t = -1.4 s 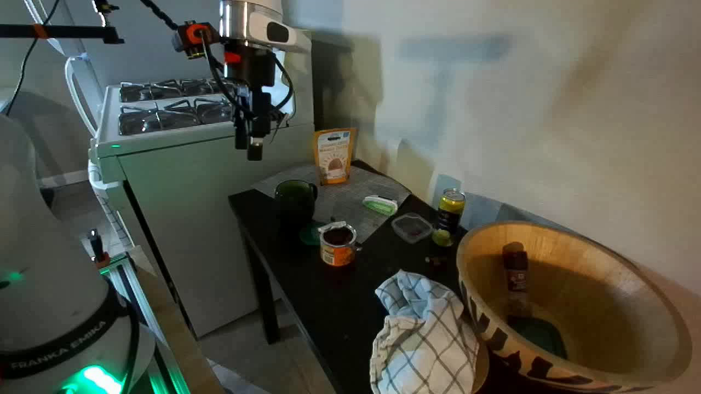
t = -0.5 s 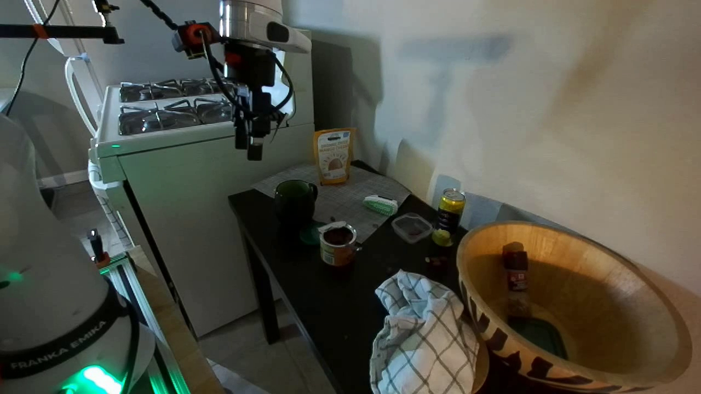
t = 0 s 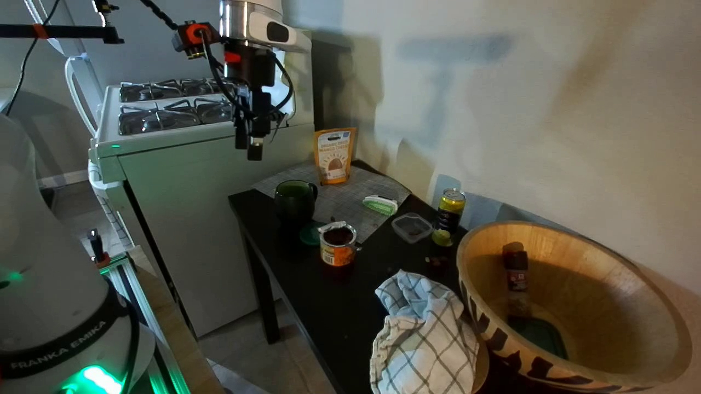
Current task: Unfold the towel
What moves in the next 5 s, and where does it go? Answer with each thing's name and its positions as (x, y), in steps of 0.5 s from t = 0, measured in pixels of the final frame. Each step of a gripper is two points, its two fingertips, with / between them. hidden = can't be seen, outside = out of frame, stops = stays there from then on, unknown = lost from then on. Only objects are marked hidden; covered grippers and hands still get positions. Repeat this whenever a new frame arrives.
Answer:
gripper: (257, 160)/(244, 150) (259, 160)/(246, 149) (300, 172)/(288, 151) (345, 235)/(337, 197) (359, 284)/(354, 234) (377, 293)/(371, 242) (422, 320)/(410, 269) (434, 326)/(422, 277) (441, 315)/(427, 269) (429, 329)/(417, 283) (440, 324)/(430, 280)

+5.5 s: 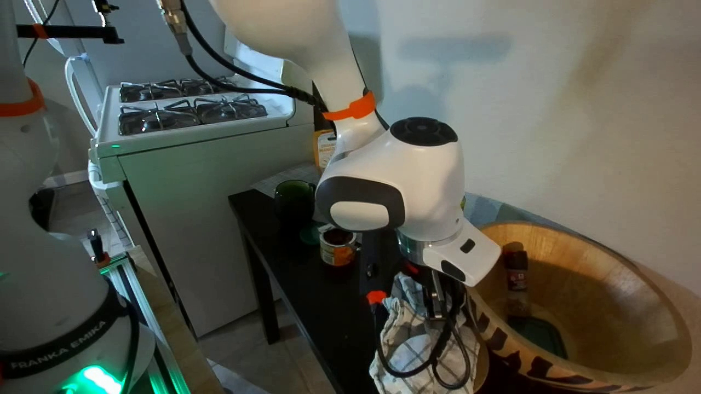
white checked towel: (422, 343) (421, 341) (403, 341) (382, 312) (368, 281) (349, 277) (343, 314) (360, 342) (384, 356) (404, 368) (404, 371)
gripper: (436, 324)/(431, 299) (423, 318)/(422, 316) (395, 313)/(394, 310) (377, 266)/(375, 264) (358, 203)/(356, 200) (355, 221)/(352, 219) (353, 260)/(350, 257) (394, 329)/(392, 326) (450, 382)/(448, 378) outside outside

